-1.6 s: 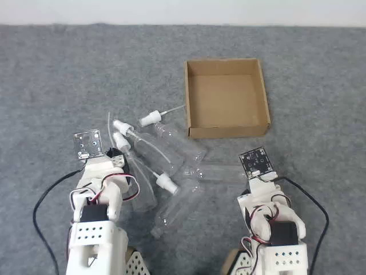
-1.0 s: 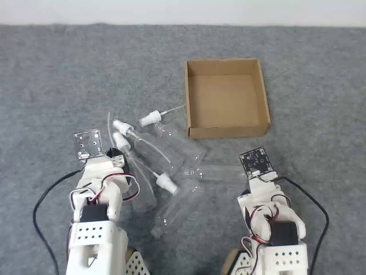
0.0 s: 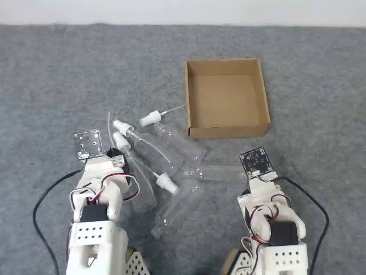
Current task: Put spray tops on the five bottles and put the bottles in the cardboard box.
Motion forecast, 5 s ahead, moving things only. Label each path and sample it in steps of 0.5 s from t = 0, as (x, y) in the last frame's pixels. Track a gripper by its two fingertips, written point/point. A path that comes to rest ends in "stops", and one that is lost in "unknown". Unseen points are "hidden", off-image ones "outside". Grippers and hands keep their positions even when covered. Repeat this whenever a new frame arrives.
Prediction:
right gripper: (248, 187)/(254, 184) (248, 187)/(254, 184) (248, 187)/(254, 184) (248, 187)/(254, 184) (248, 187)/(254, 184) (268, 175)/(274, 174) (283, 158)/(290, 156) (285, 150)/(293, 148) (271, 152)/(279, 149) (249, 157)/(258, 151) (226, 161)/(237, 152)

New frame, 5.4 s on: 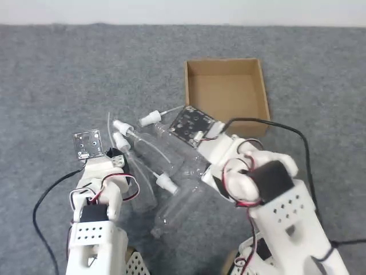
right gripper: (208, 165)/(220, 154) (197, 174)/(211, 157) (193, 180)/(209, 162) (192, 181)/(208, 162) (189, 184)/(205, 164) (194, 184)/(208, 163) (197, 187)/(210, 165) (200, 186)/(214, 165) (205, 184)/(219, 165) (207, 181)/(224, 164) (207, 179)/(224, 163)

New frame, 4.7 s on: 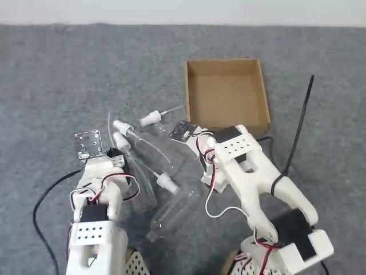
left gripper: (106, 150)/(111, 148) (106, 150)/(111, 148) (106, 150)/(111, 148) (106, 150)/(111, 148) (106, 150)/(111, 148) (106, 150)/(111, 148) (106, 150)/(111, 148) (106, 150)/(111, 148) (106, 150)/(111, 148) (97, 146)/(102, 144) (87, 139)/(92, 137)
right gripper: (208, 180)/(225, 163) (206, 179)/(224, 163) (205, 178)/(223, 162) (204, 176)/(223, 161) (204, 175)/(222, 160) (206, 177)/(224, 162) (207, 176)/(226, 161) (209, 171)/(229, 155) (208, 168)/(230, 153) (205, 164)/(228, 149) (204, 161)/(227, 146)

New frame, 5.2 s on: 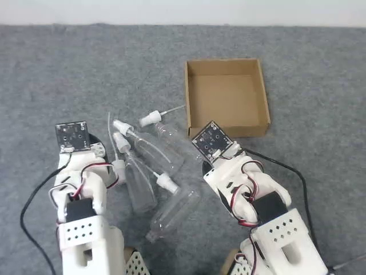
clear plastic bottle: (138, 183) (138, 183) (138, 183) (138, 183) (138, 183) (138, 183) (138, 183) (138, 183) (138, 183) (134, 186) (130, 189)
white spray top with tube: (131, 157) (131, 157) (131, 157) (131, 157) (131, 157) (131, 157) (131, 157) (131, 157) (130, 157) (127, 159) (125, 162)
left gripper: (83, 135)/(89, 133) (76, 137)/(82, 136) (79, 137)/(89, 136) (97, 140)/(116, 139) (109, 131)/(127, 128) (113, 137)/(130, 135) (109, 143)/(126, 139) (109, 143)/(126, 139) (113, 143)/(129, 138) (111, 139)/(127, 134) (109, 134)/(125, 129)

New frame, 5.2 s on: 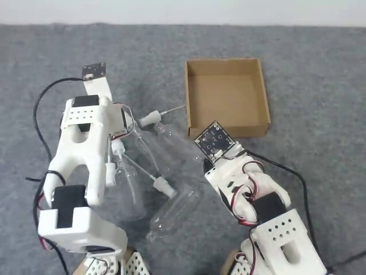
clear plastic bottle: (129, 190) (130, 190) (131, 189) (131, 189) (130, 190) (132, 191) (136, 193) (137, 194) (137, 186) (138, 184) (138, 183)
white spray top with tube: (124, 163) (125, 161) (126, 159) (123, 160) (120, 161) (116, 151) (111, 137) (104, 124) (94, 116) (86, 118) (85, 128)
left gripper: (108, 132)/(125, 127) (110, 141)/(126, 136) (111, 145)/(126, 140) (113, 148)/(125, 144) (113, 148)/(123, 145) (108, 138)/(118, 135) (101, 124)/(113, 120) (92, 110)/(107, 105) (78, 101)/(96, 94) (66, 103)/(87, 93) (63, 114)/(85, 103)

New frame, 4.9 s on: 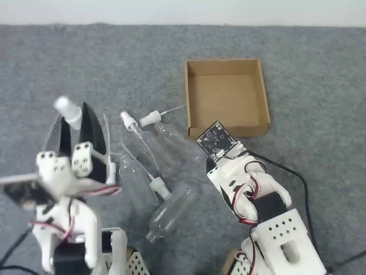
clear plastic bottle: hidden hidden (224, 155) (219, 155) (215, 154) (212, 153) (202, 159) (194, 166) (192, 168) stops
white spray top with tube: (85, 127) (86, 130) (88, 129) (88, 128) (89, 126) (93, 125) (93, 123) (93, 123) (108, 125) (121, 127) (128, 129)
left gripper: (62, 113)/(85, 102) (64, 117)/(86, 106) (66, 119)/(86, 106) (68, 121)/(84, 105) (70, 123)/(84, 105) (74, 124)/(85, 105) (74, 121)/(85, 103) (74, 121)/(85, 103) (90, 121)/(102, 104) (102, 122)/(116, 106) (109, 123)/(124, 107)
right gripper: (208, 158)/(231, 143) (206, 158)/(230, 143) (207, 152)/(231, 138) (201, 153)/(226, 138) (196, 152)/(221, 136) (192, 149)/(216, 133) (181, 156)/(204, 138) (177, 165)/(196, 141) (175, 168)/(192, 144) stops

